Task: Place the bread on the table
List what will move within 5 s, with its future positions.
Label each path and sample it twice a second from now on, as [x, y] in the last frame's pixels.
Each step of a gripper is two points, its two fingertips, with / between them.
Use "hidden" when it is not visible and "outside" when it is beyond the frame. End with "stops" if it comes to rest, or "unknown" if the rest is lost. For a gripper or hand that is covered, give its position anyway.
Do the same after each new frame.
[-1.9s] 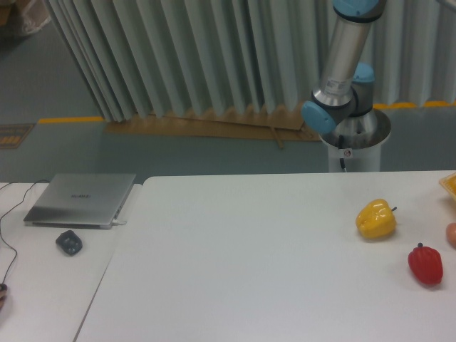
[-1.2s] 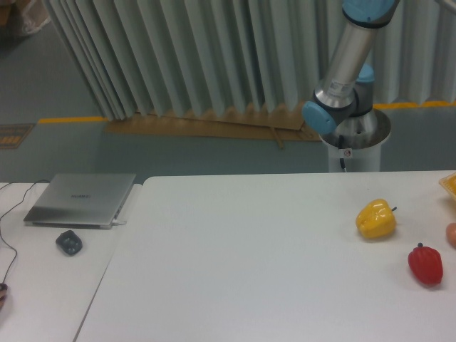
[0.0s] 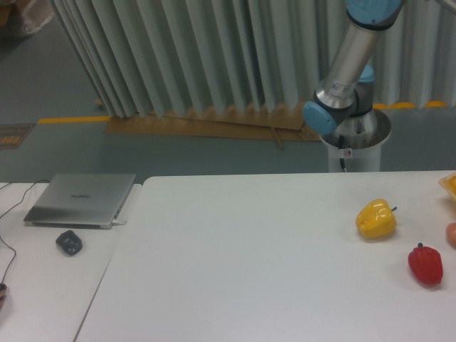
bread loaf: hidden hidden hidden hidden hidden hidden hidden [444, 213] [419, 220] [394, 224] [375, 225]
gripper: outside outside outside outside outside outside outside outside [440, 227]/[431, 213] [413, 227]/[403, 214] [390, 231]/[381, 217]

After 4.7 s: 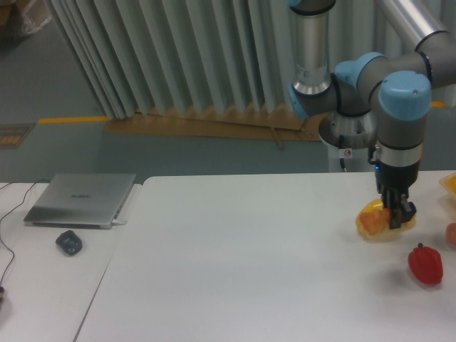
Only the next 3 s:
bread loaf: [386, 224] [369, 226] [379, 241] [388, 257] [393, 264] stops
gripper: [406, 228]/[397, 214] [386, 232]/[377, 218] [392, 234]/[373, 205] [392, 233]/[373, 204] [394, 228]/[375, 200] [413, 227]/[394, 199] [427, 227]/[408, 198]

